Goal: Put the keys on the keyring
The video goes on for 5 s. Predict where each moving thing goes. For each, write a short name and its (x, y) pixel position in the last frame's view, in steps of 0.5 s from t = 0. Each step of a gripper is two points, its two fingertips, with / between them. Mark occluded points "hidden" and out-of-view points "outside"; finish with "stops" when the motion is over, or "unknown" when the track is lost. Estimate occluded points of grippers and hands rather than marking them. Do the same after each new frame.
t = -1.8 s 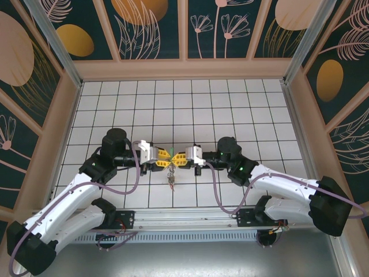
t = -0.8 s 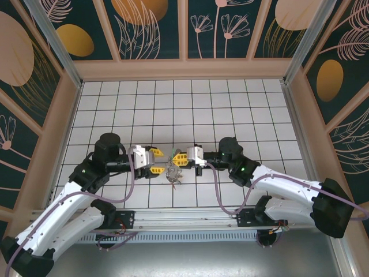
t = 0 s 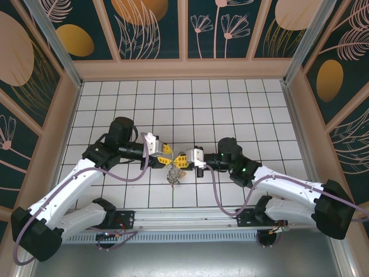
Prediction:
robot's left gripper: (172, 153)/(171, 161) (171, 156)/(170, 165) (172, 158)/(171, 164) (170, 158)/(170, 158) (167, 154)/(167, 154) (167, 155)/(167, 155) (166, 157)/(166, 157) (166, 156)/(167, 162) (169, 155)/(169, 163) (169, 156)/(169, 156) (166, 154)/(166, 155)
robot's right gripper: (175, 162)/(175, 162) (175, 162)/(175, 161) (175, 162)/(175, 161) (175, 159)/(175, 159) (176, 156)/(176, 151) (170, 159)/(170, 153) (170, 158)/(169, 158) (174, 162)/(174, 161) (174, 159)/(174, 158) (172, 156)/(172, 156) (170, 159)/(171, 152)

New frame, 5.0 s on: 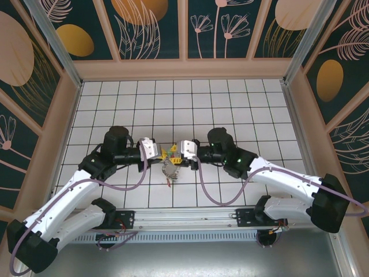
key with green tag: (169, 154) (166, 152) (167, 151) (168, 151) (170, 150) stops
robot's right gripper: (170, 159)/(171, 152) (168, 159)/(168, 152) (168, 157)/(168, 157) (172, 156)/(172, 156) (171, 154)/(171, 154) (171, 153)/(171, 153) (168, 149)/(169, 149) (169, 149)/(169, 149) (173, 152)/(173, 152) stops

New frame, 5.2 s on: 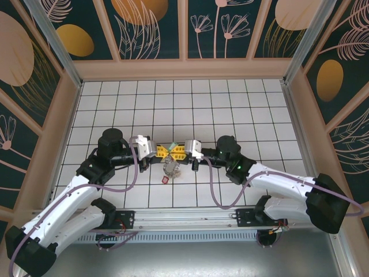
metal keyring disc with keys: (171, 166) (169, 162) (168, 164) (168, 166) (169, 166) (169, 166) (171, 166) (173, 160) (163, 161) (167, 160) (168, 163)
key with green tag: (172, 148) (164, 147) (164, 148) (165, 148) (166, 148) (168, 148) (169, 147) (163, 143) (160, 142) (160, 145) (162, 149)
robot's left gripper: (168, 153)/(168, 153) (163, 152)/(163, 152) (163, 153)/(163, 153) (163, 153)/(163, 154) (159, 148)/(161, 154) (164, 152)/(165, 159) (164, 154)/(164, 154) (163, 152)/(163, 153) (157, 146)/(159, 152) (159, 149)/(160, 152) (159, 149)/(161, 155)
robot's right gripper: (171, 154)/(171, 152) (169, 151)/(170, 146) (167, 155)/(167, 150) (166, 153)/(166, 153) (170, 156)/(170, 156) (170, 154)/(170, 154) (168, 153)/(168, 153) (164, 151)/(164, 150) (160, 149)/(160, 149) (160, 149)/(160, 149) (164, 152)/(164, 152)

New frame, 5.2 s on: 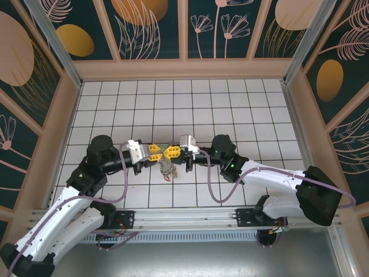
robot's right gripper: (164, 153)/(164, 153) (166, 154)/(166, 154) (167, 156)/(167, 155) (169, 157)/(169, 151) (169, 157)/(169, 152) (167, 155)/(167, 151) (167, 154)/(167, 153) (172, 149)/(172, 149) (171, 149)/(171, 149) (168, 149)/(169, 145) (174, 152)/(173, 145)

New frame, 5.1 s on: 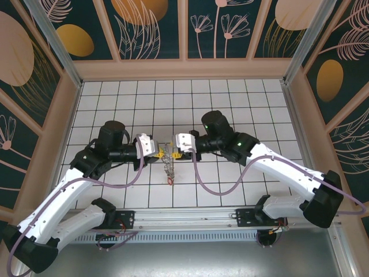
robot's left gripper: (163, 153)/(163, 154) (163, 154)/(163, 154) (162, 154)/(162, 154) (163, 150)/(164, 155) (163, 146)/(164, 151) (160, 144)/(162, 151) (163, 148)/(164, 151) (164, 151)/(164, 152) (162, 152)/(162, 152) (161, 154)/(161, 154) (162, 156)/(162, 157)
robot's right gripper: (172, 154)/(171, 147) (165, 153)/(165, 153) (164, 153)/(164, 153) (167, 150)/(167, 150) (167, 146)/(167, 145) (165, 147)/(165, 147) (164, 148)/(164, 148) (165, 150)/(165, 150) (167, 153)/(168, 150) (167, 155)/(167, 149) (173, 157)/(172, 150)

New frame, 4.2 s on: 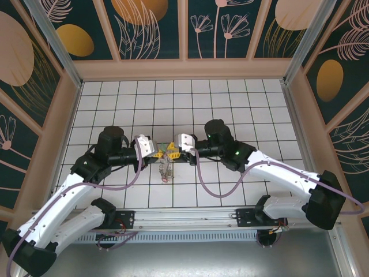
metal keyring disc with keys: (166, 166) (167, 168) (169, 171) (169, 173) (169, 174) (168, 175) (168, 176) (164, 172) (167, 169) (170, 165) (163, 161)
key with green tag: (163, 148) (162, 152) (162, 156) (164, 160) (163, 163) (163, 164) (163, 166) (160, 163) (160, 160) (160, 158) (158, 155)
robot's left gripper: (161, 153)/(162, 154) (161, 154)/(162, 155) (163, 158)/(163, 158) (164, 161)/(164, 162) (163, 163)/(163, 164) (162, 163)/(162, 164) (161, 162)/(161, 163) (157, 160)/(157, 161) (160, 157)/(160, 158) (160, 153)/(160, 153) (156, 150)/(156, 151)
robot's right gripper: (168, 155)/(168, 150) (168, 156)/(168, 149) (175, 155)/(174, 149) (169, 161)/(167, 155) (167, 164)/(165, 158) (166, 170)/(164, 163) (165, 165)/(165, 165) (166, 160)/(166, 160) (168, 157)/(168, 157) (161, 154)/(161, 154) (160, 152)/(160, 152)

